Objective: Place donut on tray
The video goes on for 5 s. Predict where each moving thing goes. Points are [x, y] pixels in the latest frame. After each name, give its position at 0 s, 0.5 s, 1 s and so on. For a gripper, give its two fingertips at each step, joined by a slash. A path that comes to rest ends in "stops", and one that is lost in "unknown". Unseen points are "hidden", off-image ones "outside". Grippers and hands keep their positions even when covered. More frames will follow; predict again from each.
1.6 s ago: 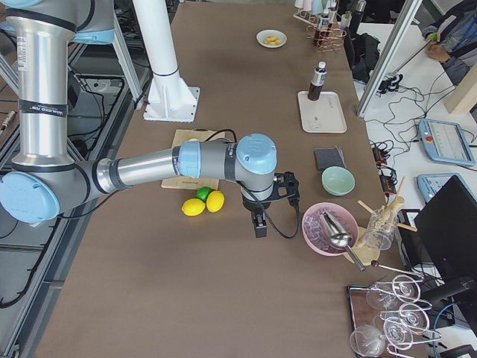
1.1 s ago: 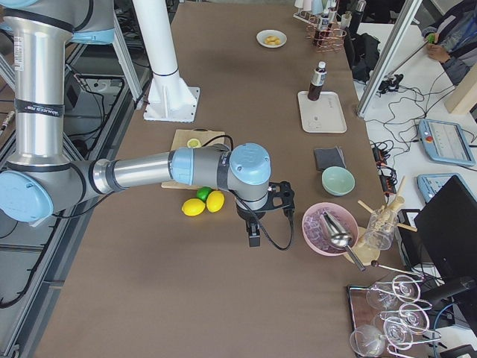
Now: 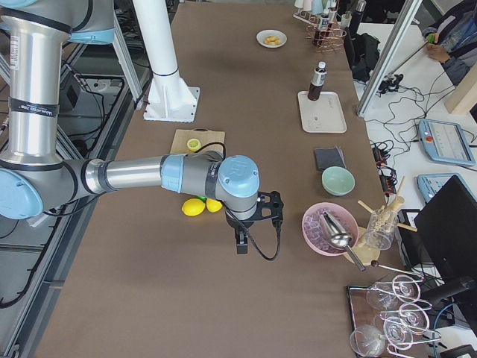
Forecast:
white plate: [271, 39] [271, 39] [271, 39] [271, 39] [271, 39] [271, 39] [273, 39] [274, 39] [275, 39] [272, 44] [268, 54]
robot's left gripper: outside outside outside [271, 5]/[269, 11] [271, 28]/[268, 34] [270, 30]/[267, 36] [269, 31]/[267, 36] [268, 34]/[268, 35] [275, 30]/[275, 30] [272, 34]/[272, 34] [264, 49]/[265, 49]
robot's right gripper: [241, 219]/[242, 247] [238, 221]/[238, 250] [238, 221]/[238, 250] [237, 222]/[237, 250] [236, 221]/[236, 249] [237, 217]/[236, 246] [237, 217]/[237, 245] [237, 216]/[237, 245] [245, 208]/[245, 236] [270, 175]/[269, 200] [274, 138]/[272, 160]

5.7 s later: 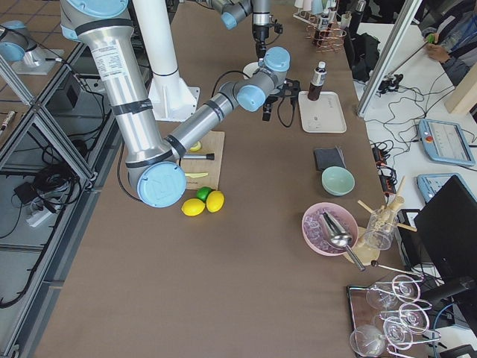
white plate: [260, 72] [262, 78] [264, 84] [266, 89] [268, 89] [269, 88] [268, 88] [282, 92] [305, 99] [323, 105] [327, 109]
golden twisted donut: hidden hidden hidden [268, 93] [270, 92] [270, 91] [269, 91] [283, 95] [305, 102] [323, 108] [326, 110]
robot's left gripper: [259, 67]/[259, 67] [255, 76]/[255, 76] [254, 78]/[254, 79] [255, 77]/[255, 78] [258, 76]/[258, 76] [259, 75]/[259, 75] [259, 75]/[259, 75] [262, 68]/[265, 71] [260, 55]/[266, 58] [259, 47]/[264, 50] [259, 42]/[265, 45]
robot's right gripper: [268, 100]/[266, 119] [265, 92]/[262, 109] [263, 90]/[260, 107] [262, 92]/[259, 107] [260, 94]/[258, 106] [259, 95]/[258, 103] [258, 98]/[258, 99] [259, 99]/[258, 99] [279, 110]/[278, 111] [309, 112]/[308, 112] [310, 111]/[309, 111]

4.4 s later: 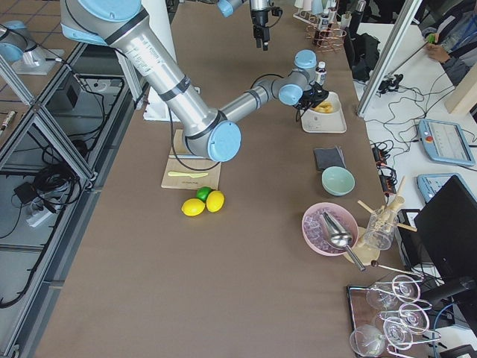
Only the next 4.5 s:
white plate: [322, 104] [326, 108] [328, 112] stops
golden twisted donut: [322, 107] [325, 110] [327, 115] stops
robot's left gripper: [258, 49]/[264, 52] [259, 43]/[265, 45] [259, 42]/[265, 44] [260, 39]/[265, 43] [266, 25]/[266, 31] [268, 8]/[265, 16] outside/[262, 2] outside outside outside
robot's right gripper: [305, 109]/[304, 110] [310, 111]/[310, 112] [313, 111]/[310, 112] [317, 96]/[304, 105] [309, 104]/[301, 117] [296, 137]/[295, 154] [284, 175]/[289, 195] [271, 197]/[277, 220] [269, 196]/[274, 221] [267, 196]/[272, 222]

